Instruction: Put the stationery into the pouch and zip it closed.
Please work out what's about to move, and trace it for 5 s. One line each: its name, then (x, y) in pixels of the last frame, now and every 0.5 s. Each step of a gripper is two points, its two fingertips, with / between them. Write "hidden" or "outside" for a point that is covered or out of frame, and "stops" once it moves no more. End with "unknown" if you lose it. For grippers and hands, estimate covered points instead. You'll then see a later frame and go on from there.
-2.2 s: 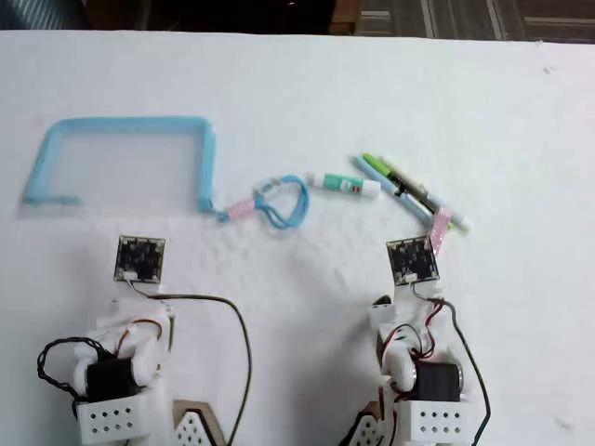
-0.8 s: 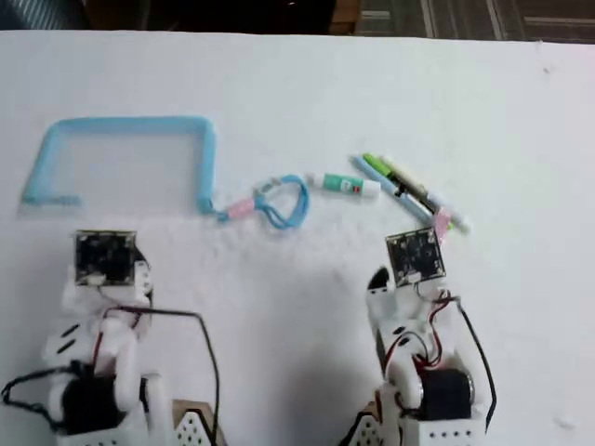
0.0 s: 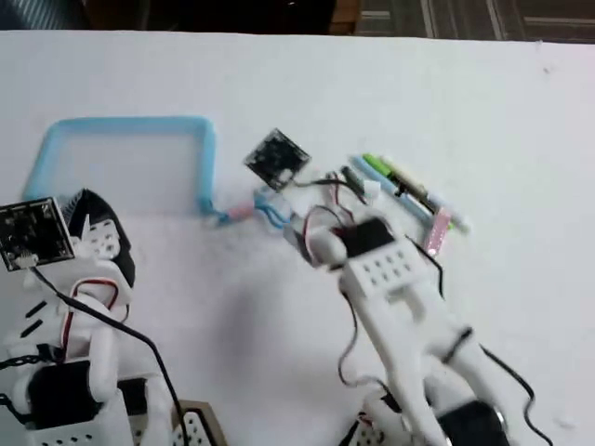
clear pouch with blue zipper: (121, 167) (121, 167) (121, 167) (121, 167) (121, 167) (126, 160) (132, 151) (138, 141) (274, 271) (244, 253) (247, 242)
left gripper: (87, 190)/(79, 192) (93, 188)/(84, 191) (84, 186)/(75, 190) (83, 186)/(74, 190) (83, 186)/(74, 190) (78, 189)/(69, 194) (71, 194)/(61, 198) (65, 198)/(54, 202) (105, 181)/(95, 184) (151, 162)/(130, 158) (122, 125)/(103, 122)
right gripper: (291, 218)/(344, 168) (274, 193)/(312, 145) (288, 197)/(317, 167) (284, 197)/(309, 173) (278, 193)/(293, 181) (259, 142)/(271, 133) (236, 78)/(248, 71) (213, 15)/(225, 8) (218, 13)/(232, 13) (217, 51)/(232, 46) (227, 48)/(242, 44)

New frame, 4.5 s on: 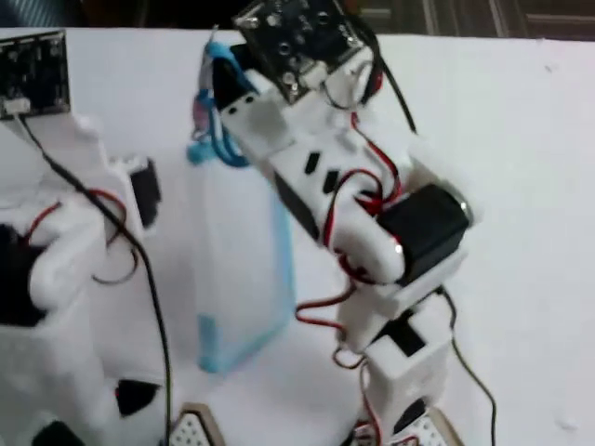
clear pouch with blue zipper: (244, 253) (247, 242) (251, 232) (249, 217) (225, 187) (200, 157) (210, 150) (244, 158) (231, 151) (237, 151) (230, 145)
left gripper: (151, 162)/(130, 158) (122, 125)/(103, 122) (93, 89)/(76, 86) (71, 66)/(54, 63) (74, 93)/(53, 88) (78, 119)/(53, 113) (101, 125)/(75, 120) (138, 116)/(112, 113) (181, 155)/(149, 144) (196, 175)/(163, 151) (198, 166)/(164, 146)
right gripper: (217, 51)/(232, 46) (227, 48)/(242, 44) (238, 44)/(252, 42) (243, 42)/(256, 39) (223, 41)/(237, 37) (204, 39)/(218, 34) (221, 30)/(234, 25) (262, 15)/(274, 11) (247, 13)/(259, 9) (238, 20)/(250, 16) (238, 19)/(250, 15)

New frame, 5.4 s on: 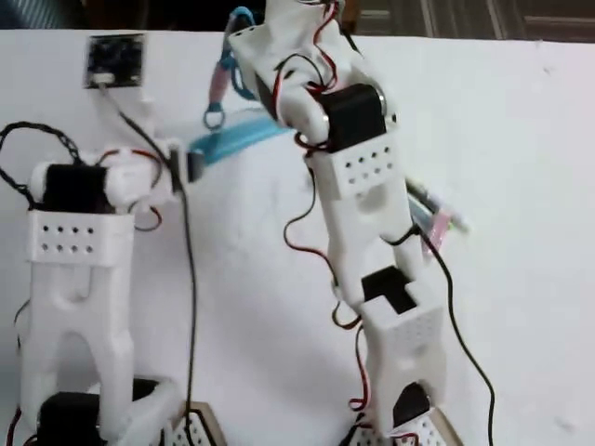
clear pouch with blue zipper: (225, 139) (224, 139) (222, 139) (223, 139) (224, 138) (222, 134) (214, 126) (195, 115) (178, 109) (170, 125) (136, 165)
left gripper: (200, 160)/(165, 141) (200, 161)/(164, 141) (201, 161)/(163, 141) (208, 162)/(169, 143) (218, 162)/(178, 144) (216, 159)/(179, 140) (192, 140)/(183, 134) (156, 133)/(147, 126) (131, 132)/(122, 125) (118, 125)/(110, 118) (92, 129)/(83, 121)
right gripper: (238, 19)/(250, 14) (237, 20)/(249, 15) (237, 21)/(249, 17) (236, 22)/(248, 18) (236, 23)/(248, 18) (236, 24)/(248, 19) (235, 22)/(247, 18) (251, 13)/(263, 8) (336, 4)/(349, 0) (344, 11)/(358, 7) (358, 67)/(401, 48)

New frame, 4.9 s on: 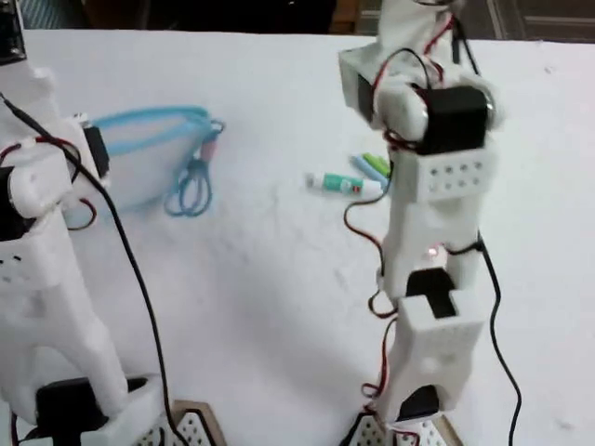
clear pouch with blue zipper: (138, 162) (130, 179) (108, 240) (177, 193) (204, 174) (202, 174) (201, 175) (201, 174) (203, 169) (212, 150) (220, 130)
left gripper: (94, 127)/(85, 120) (85, 135)/(74, 127) (80, 151)/(68, 150) (93, 128)/(78, 126) (99, 132)/(81, 126) (100, 155)/(81, 143) (100, 174)/(80, 157) (83, 176)/(61, 159) (70, 167)/(49, 150) (44, 135)/(26, 122) (19, 104)/(2, 93)
right gripper: (351, 58)/(395, 39) (386, 102)/(423, 84) (351, 175)/(379, 147) (343, 187)/(365, 159) (311, 201)/(335, 174) (265, 216)/(294, 190) (228, 227)/(263, 204) (234, 235)/(258, 218) (245, 226)/(257, 220) outside outside

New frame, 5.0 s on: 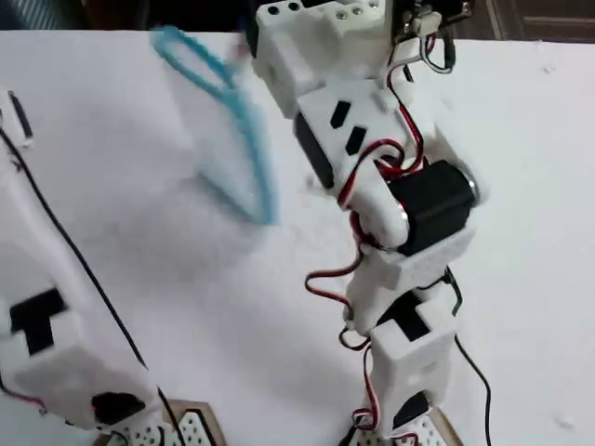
clear pouch with blue zipper: (220, 130) (247, 158) (234, 189) (230, 192) (228, 194) (224, 187) (200, 152) (190, 152) (179, 151) (172, 150) (171, 150)
left gripper: (19, 104)/(2, 93) (56, 111)/(23, 116) (186, 100)/(135, 110) (165, 120)/(117, 120) (165, 156)/(124, 140) (172, 164)/(146, 141) (148, 148)/(142, 138) (134, 145)/(128, 136) (121, 143)/(114, 133) (112, 141)/(105, 132) (111, 140)/(104, 131)
right gripper: outside (296, 2)/(314, 0) (313, 2)/(329, 0) (321, 2)/(336, 0) (323, 2)/(339, 0) (322, 3)/(338, 0) (325, 20)/(343, 14) (343, 95)/(368, 77) (361, 170)/(394, 139) (363, 213)/(397, 175) (342, 206)/(366, 172)

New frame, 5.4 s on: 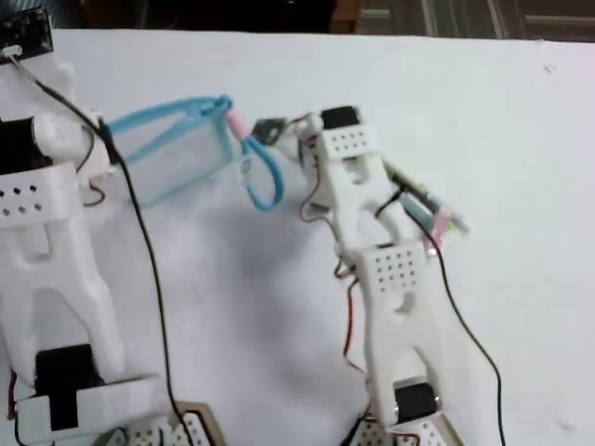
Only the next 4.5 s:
green and white glue stick: hidden hidden hidden (266, 17) (221, 69) (222, 92) (215, 97) (172, 90) (169, 118) hidden
right gripper: (325, 200)/(341, 169) (334, 148)/(353, 125) (342, 96)/(365, 80) (263, 30)/(300, 22) (189, 61)/(234, 53) (192, 83)/(233, 72) (188, 88)/(227, 74) (148, 77)/(187, 64) (146, 109)/(178, 95) (153, 96)/(210, 62)

